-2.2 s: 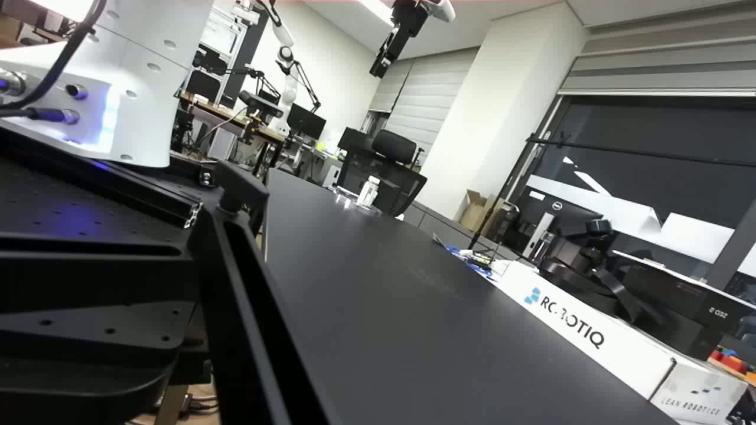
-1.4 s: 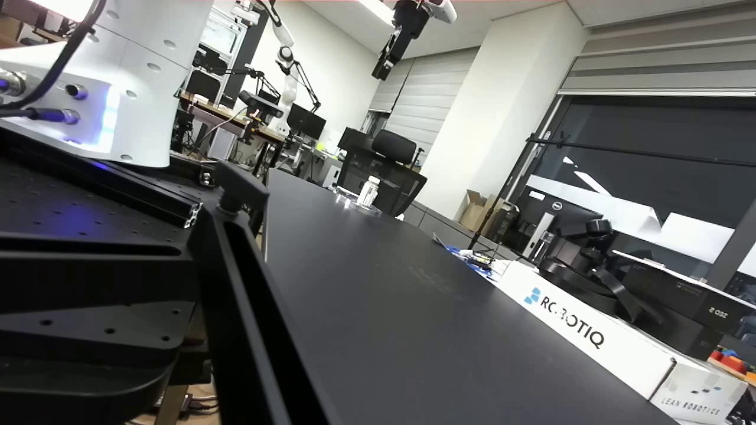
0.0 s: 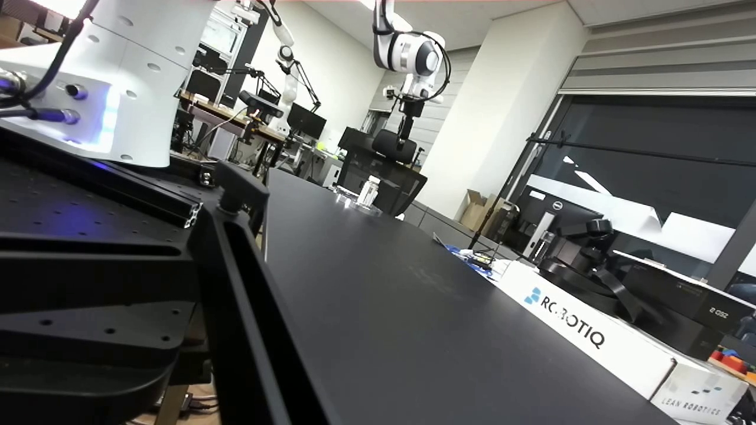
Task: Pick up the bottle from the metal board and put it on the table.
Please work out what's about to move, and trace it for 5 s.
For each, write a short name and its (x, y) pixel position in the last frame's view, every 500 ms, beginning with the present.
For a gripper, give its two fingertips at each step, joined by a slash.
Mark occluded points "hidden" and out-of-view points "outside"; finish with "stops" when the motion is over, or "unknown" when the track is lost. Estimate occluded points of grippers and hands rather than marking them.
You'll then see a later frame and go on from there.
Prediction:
gripper: (400, 150)/(398, 147) (400, 154)/(400, 149) (400, 155)/(398, 151) (393, 169)/(391, 165) (388, 177)/(386, 172) (383, 179)/(381, 174) stops

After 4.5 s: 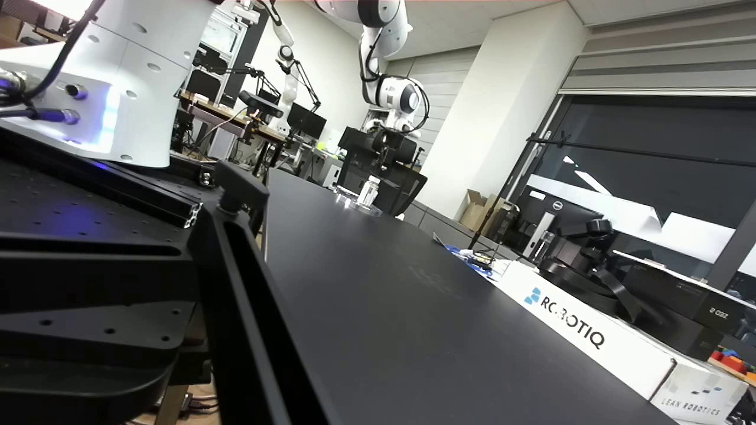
small white bottle: (369, 191) (369, 191) (369, 191) (369, 191) (370, 188) (375, 182) (384, 175) (385, 175) (387, 176) (383, 178) (368, 185)
gripper: (381, 176)/(377, 174) (381, 176)/(377, 174) (378, 179)/(375, 177) (375, 186)/(373, 183) (375, 185)/(373, 183) (382, 177)/(379, 176) (392, 168)/(389, 168) (396, 165)/(393, 166) (393, 164)/(391, 165) (390, 175)/(388, 174) (370, 181)/(370, 179)

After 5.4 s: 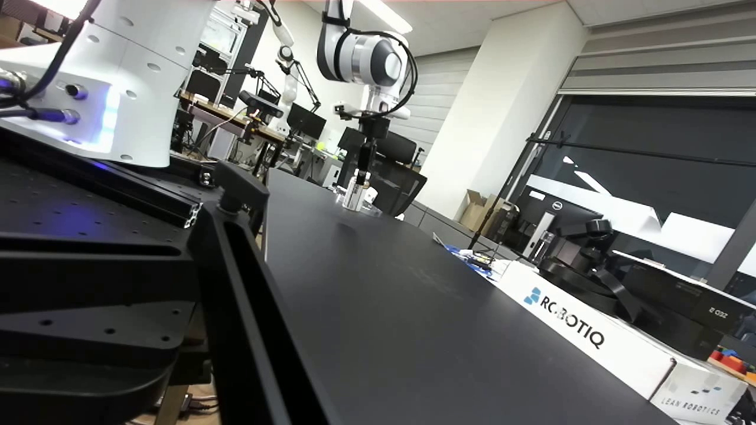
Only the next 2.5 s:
small white bottle: (357, 191) (353, 196) (350, 201) (347, 205) stops
gripper: (362, 184)/(364, 181) (355, 190)/(360, 188) (352, 192)/(358, 191) (354, 195)/(360, 194) (355, 198)/(360, 198) (358, 187)/(365, 186)

